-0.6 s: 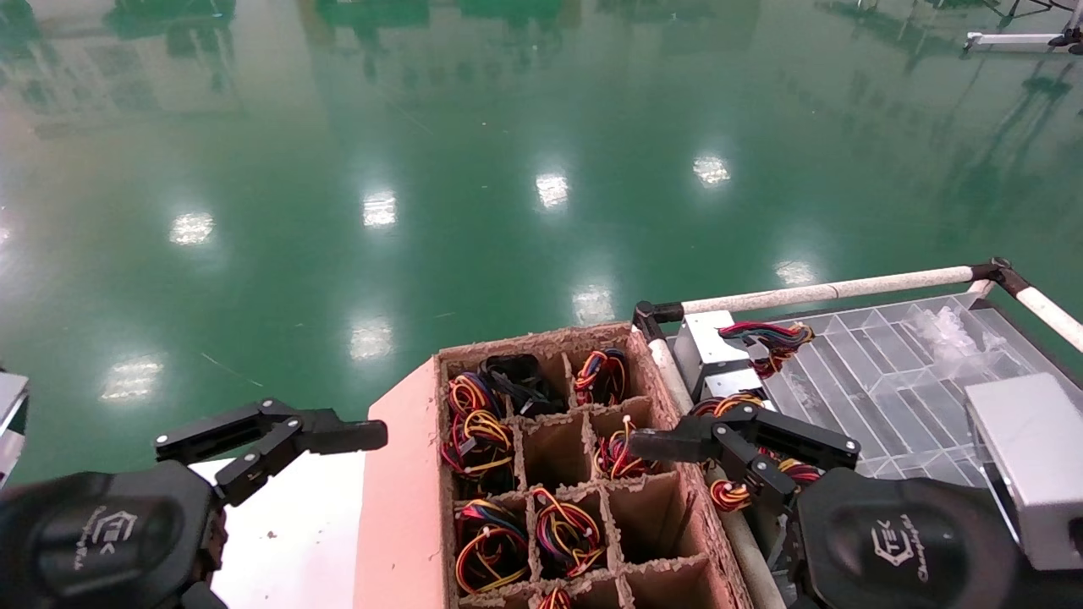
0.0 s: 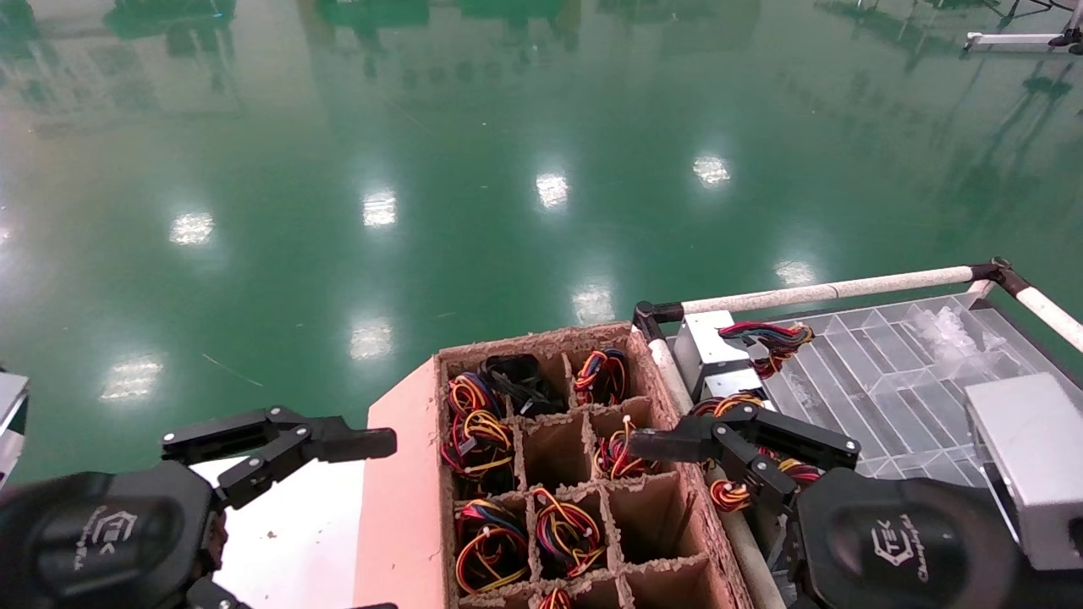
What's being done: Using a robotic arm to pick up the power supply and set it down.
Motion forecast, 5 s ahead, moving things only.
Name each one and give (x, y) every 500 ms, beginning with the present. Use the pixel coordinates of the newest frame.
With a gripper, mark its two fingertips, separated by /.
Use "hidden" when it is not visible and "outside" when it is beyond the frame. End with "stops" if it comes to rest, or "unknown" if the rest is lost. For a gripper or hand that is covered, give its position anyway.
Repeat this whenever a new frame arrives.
power supply with colored cables: (624, 455) (624, 455) (624, 455) (624, 455) (624, 455) (624, 455) (622, 443) (618, 423) (639, 406) (762, 399) (884, 392)
robot's left gripper: outside/(389, 439) (405, 574)/(405, 461) (416, 530)/(415, 494) (417, 516)/(417, 507) (417, 520)/(416, 504) (413, 546)/(412, 481) (396, 594)/(397, 449) outside/(385, 434) stops
robot's right gripper: outside/(639, 484) (634, 596)/(642, 464) (608, 487)/(628, 409) (595, 465)/(613, 401) (601, 457)/(616, 412) (603, 448)/(610, 429) (601, 415)/(604, 410) (596, 368)/(598, 364) (632, 298)/(634, 293) (724, 226)/(726, 221) (936, 228)/(938, 222)

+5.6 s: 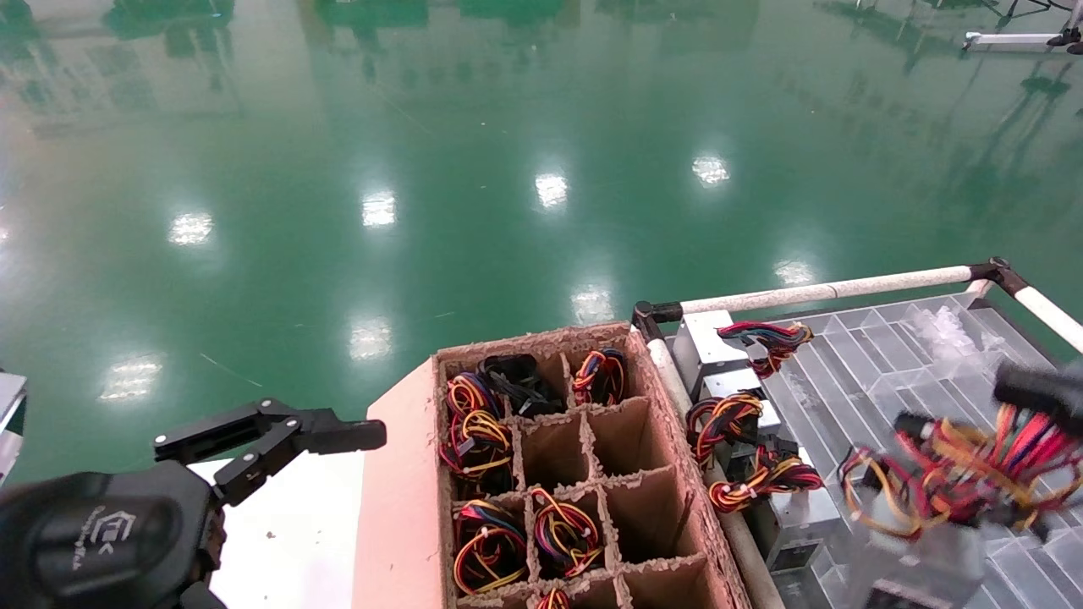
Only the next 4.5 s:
power supply with colored cables: (931, 533) (888, 592) (861, 595) (862, 598) (892, 606) (887, 606) (858, 604) stops
robot's right gripper: (985, 410)/(986, 404) (913, 494)/(913, 488) (864, 512)/(864, 507) (877, 522)/(878, 517) (913, 543)/(913, 539) (918, 547)/(919, 537) (907, 526)/(913, 494) (859, 535)/(866, 465) (791, 559)/(792, 459) (735, 583)/(733, 463)

